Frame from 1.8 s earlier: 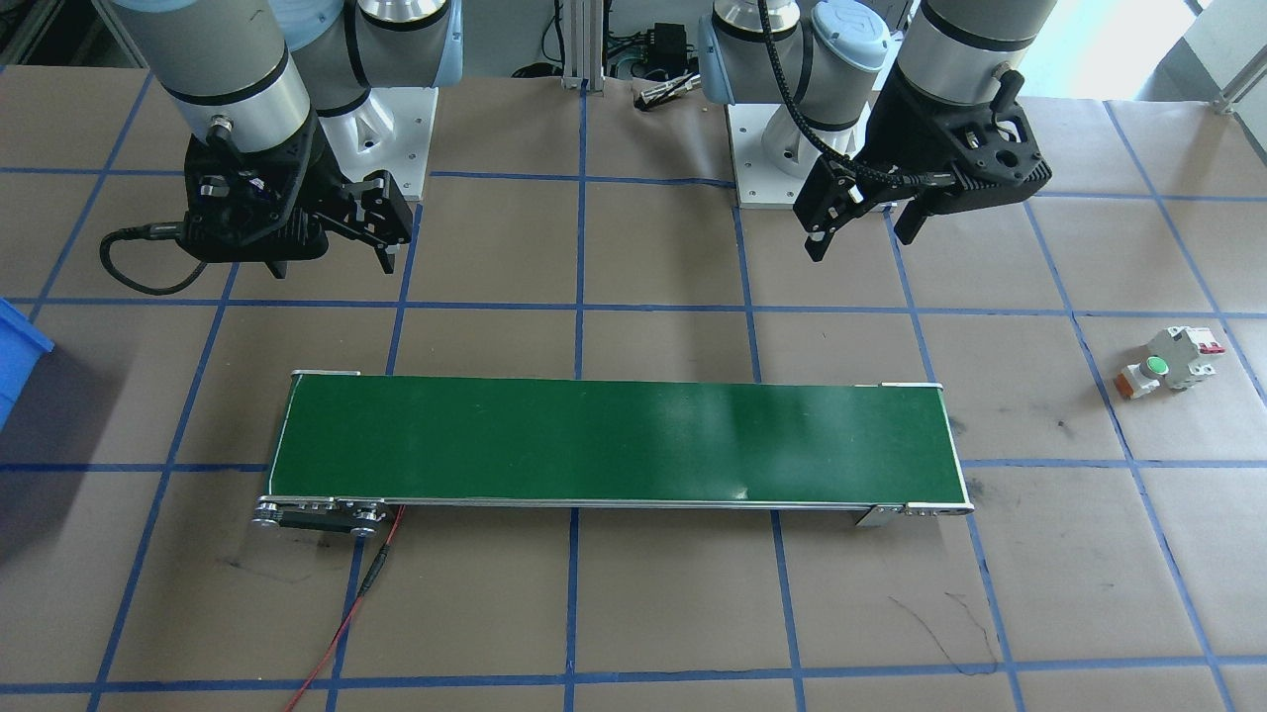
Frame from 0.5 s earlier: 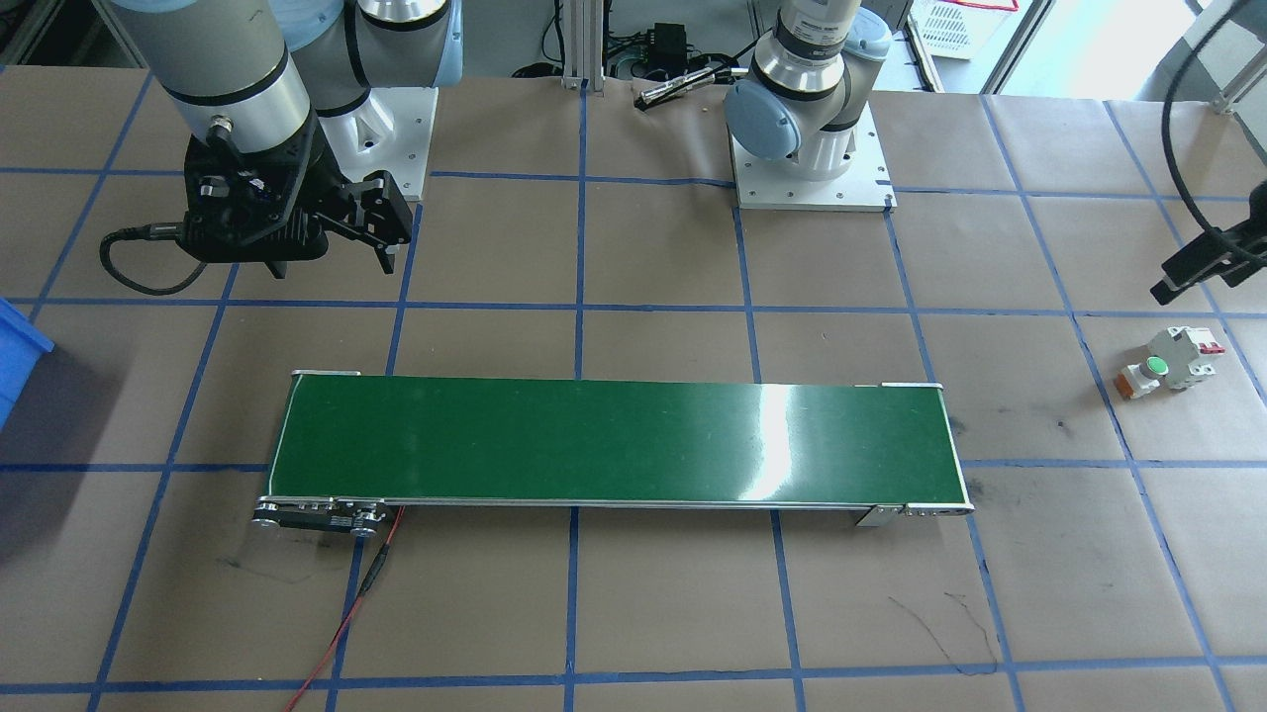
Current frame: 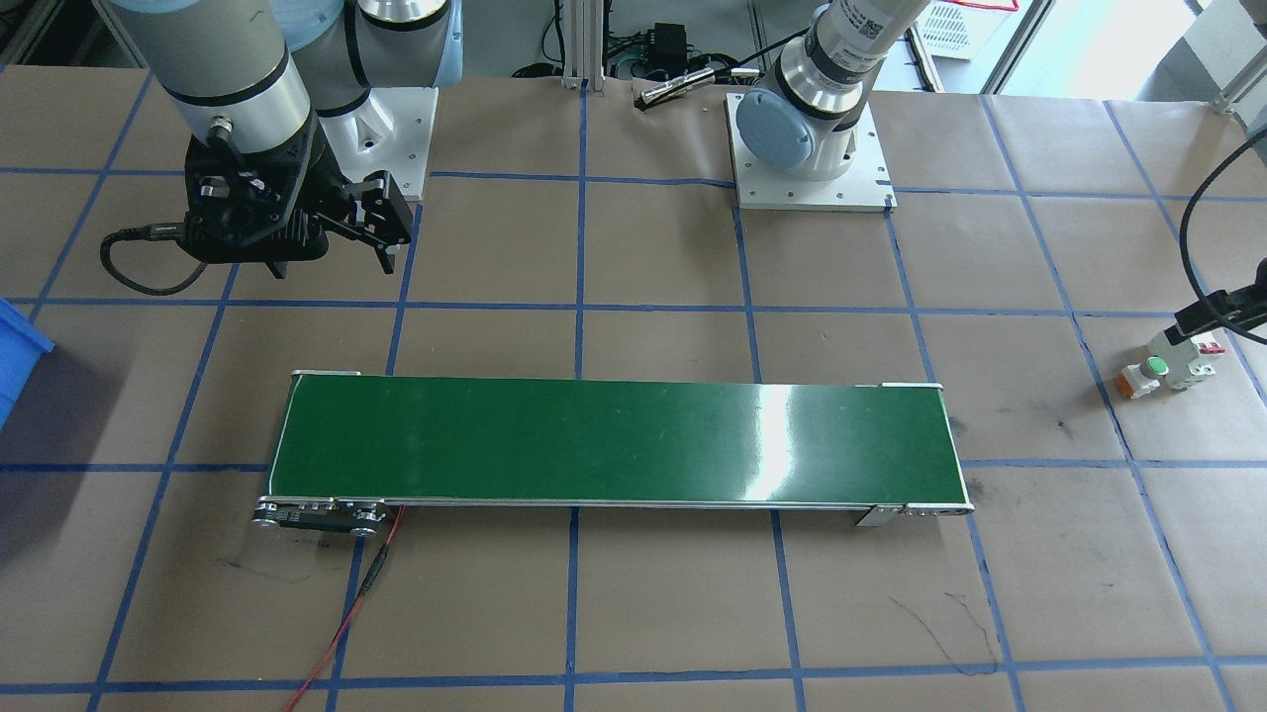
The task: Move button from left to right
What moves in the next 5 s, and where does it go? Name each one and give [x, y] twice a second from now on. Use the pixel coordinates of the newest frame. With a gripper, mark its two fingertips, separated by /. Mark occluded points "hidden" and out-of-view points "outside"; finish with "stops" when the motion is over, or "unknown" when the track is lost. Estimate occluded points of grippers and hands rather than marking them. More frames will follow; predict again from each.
green-capped push button: [1140, 378] [1140, 378] [1140, 378] [1140, 378] [1140, 378] [1138, 376] [1133, 373] [1129, 370] [1084, 377] [1037, 386] [988, 393]
right gripper: [1170, 340]/[1265, 344] [1150, 362]/[1241, 367] [1135, 378]/[1218, 384] [1129, 381]/[1199, 385] [1123, 383]/[1179, 385] [1119, 379]/[1166, 383] [1116, 372]/[1156, 377] [1113, 364]/[1147, 372] [1067, 372]/[1101, 379] [1018, 381]/[1053, 386] [970, 388]/[1002, 395]

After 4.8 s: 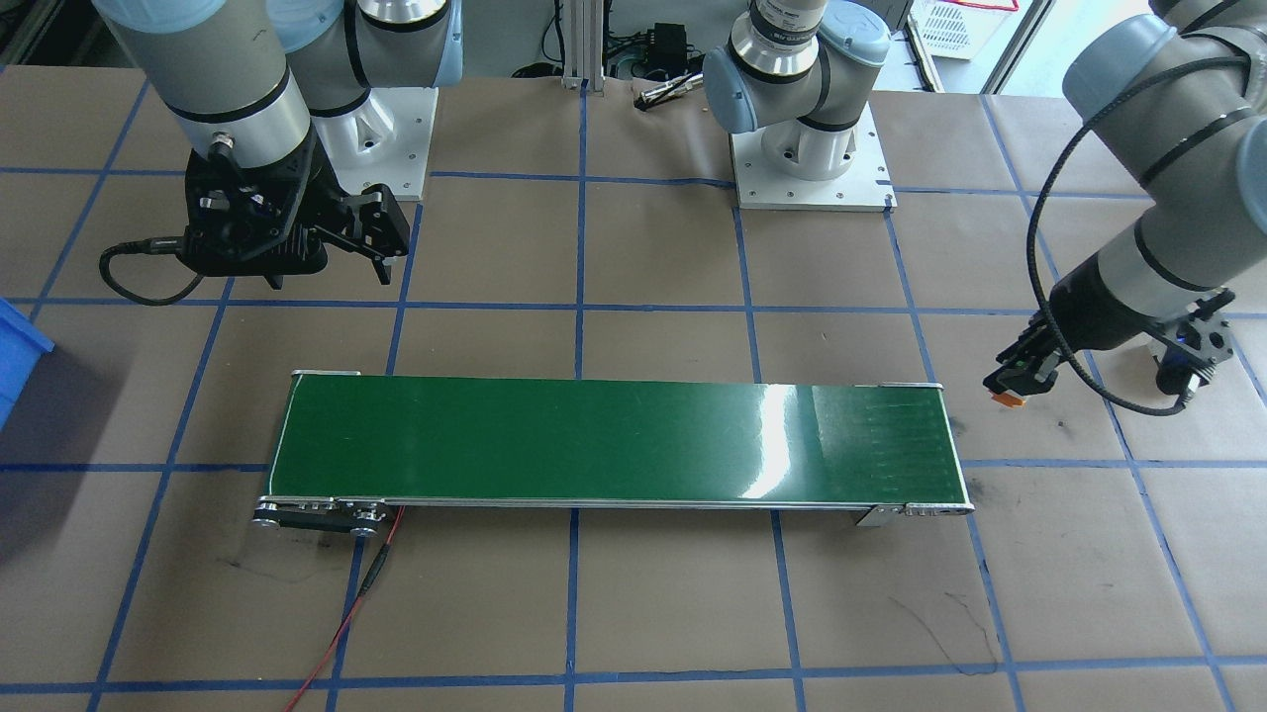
green-capped push button: [1014, 390] [963, 396] [912, 401] [876, 408] [872, 417] [868, 426] [857, 428] [840, 427] [789, 426] [735, 425] [695, 424]
left gripper: [386, 283]/[275, 289] [386, 283]/[276, 289] [386, 283]/[277, 289] [386, 283]/[277, 289] [386, 283]/[277, 289] [386, 283]/[277, 289] [386, 283]/[277, 289] [386, 283]/[277, 289] [392, 326]/[289, 334] [398, 371]/[301, 383] [405, 390]/[311, 403]
right gripper: [994, 386]/[1029, 390] [946, 391]/[976, 400] [898, 396]/[922, 410] [864, 402]/[883, 420] [861, 408]/[878, 430] [858, 415]/[873, 440] [859, 406]/[870, 447] [861, 389]/[867, 454] [892, 403]/[959, 436] [924, 419]/[1058, 416] [898, 354]/[1020, 339]

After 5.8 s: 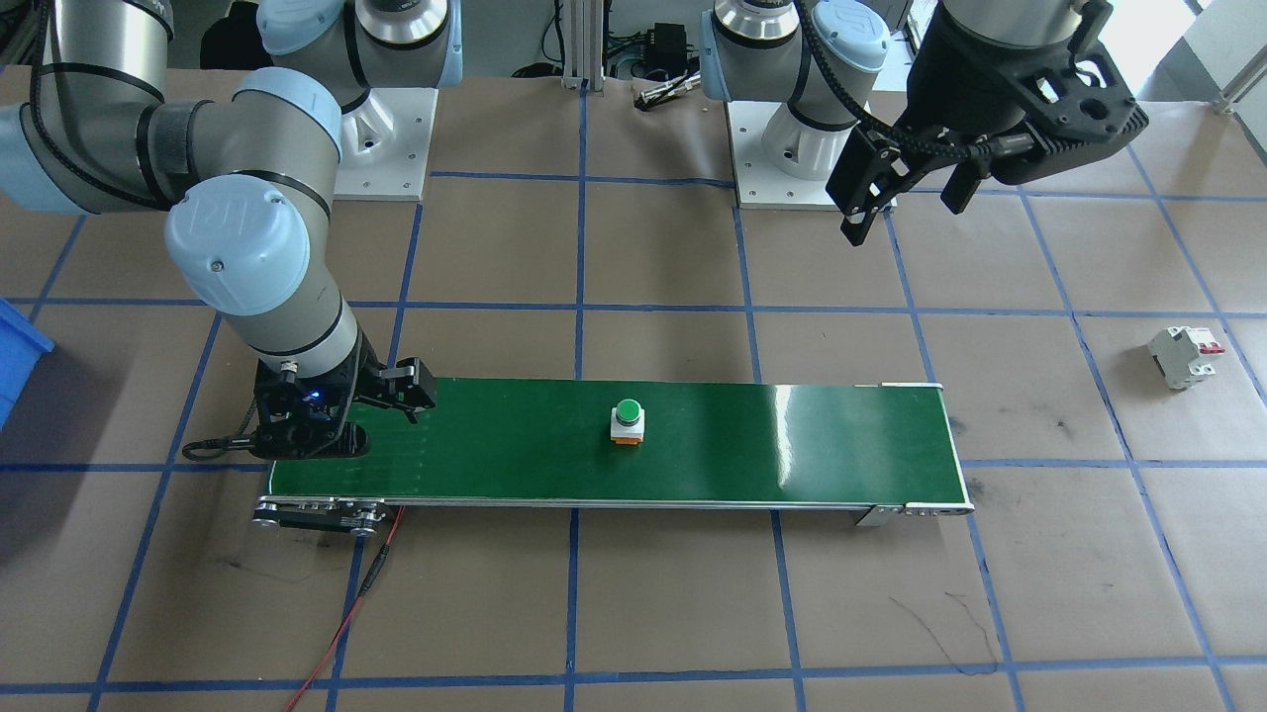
green-capped push button: [628, 423] [567, 422] [506, 421] [459, 423] [412, 425] hidden hidden hidden hidden hidden hidden
left gripper: [416, 421]/[329, 435] [454, 418]/[363, 437] [489, 416]/[396, 439] [456, 420]/[389, 437] [423, 425]/[383, 436] outside outside outside outside outside outside
right gripper: [853, 243]/[952, 210] [856, 230]/[959, 201] [859, 217]/[966, 194] [860, 211]/[967, 188] stops

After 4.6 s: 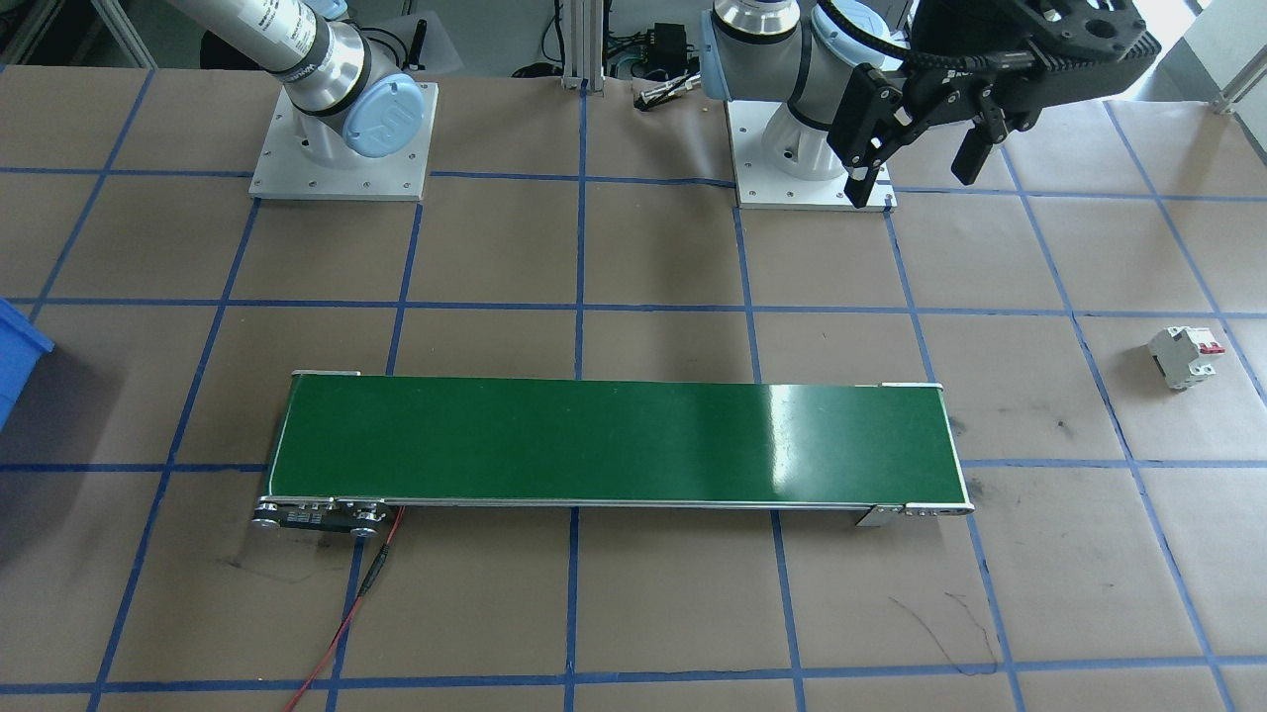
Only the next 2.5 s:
left gripper: outside outside outside [181, 267]/[57, 290] [302, 295]/[182, 309] [378, 312]/[261, 320]

